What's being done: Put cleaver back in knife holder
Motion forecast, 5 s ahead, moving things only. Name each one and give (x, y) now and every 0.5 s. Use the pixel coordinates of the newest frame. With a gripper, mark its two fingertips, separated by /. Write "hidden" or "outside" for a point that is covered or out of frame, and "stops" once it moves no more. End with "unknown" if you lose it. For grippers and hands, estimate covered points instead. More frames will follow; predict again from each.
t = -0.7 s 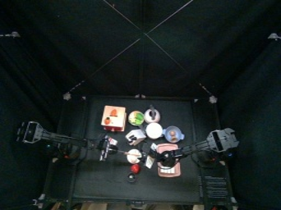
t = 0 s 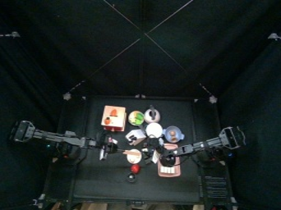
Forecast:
cleaver with black handle: (130, 153) (124, 142) (121, 136) (118, 133) (119, 133) (120, 133) (120, 133) (121, 134) (122, 134) (124, 134) (127, 134)
robot's left gripper: (120, 148)/(119, 152) (115, 137)/(115, 141) (112, 130)/(113, 133) (110, 129)/(111, 132) (113, 129)/(114, 132) (113, 130)/(114, 133) (113, 130)/(114, 133) (114, 130)/(115, 134) (116, 130)/(117, 133) (119, 130)/(120, 133) (122, 130)/(123, 133)
robot's right gripper: (143, 151)/(146, 143) (144, 140)/(146, 137) (143, 136)/(143, 135) (142, 135)/(143, 134) (142, 136)/(142, 135) (142, 135)/(142, 135) (142, 135)/(142, 134) (142, 135)/(142, 134) (139, 135)/(140, 134) stops

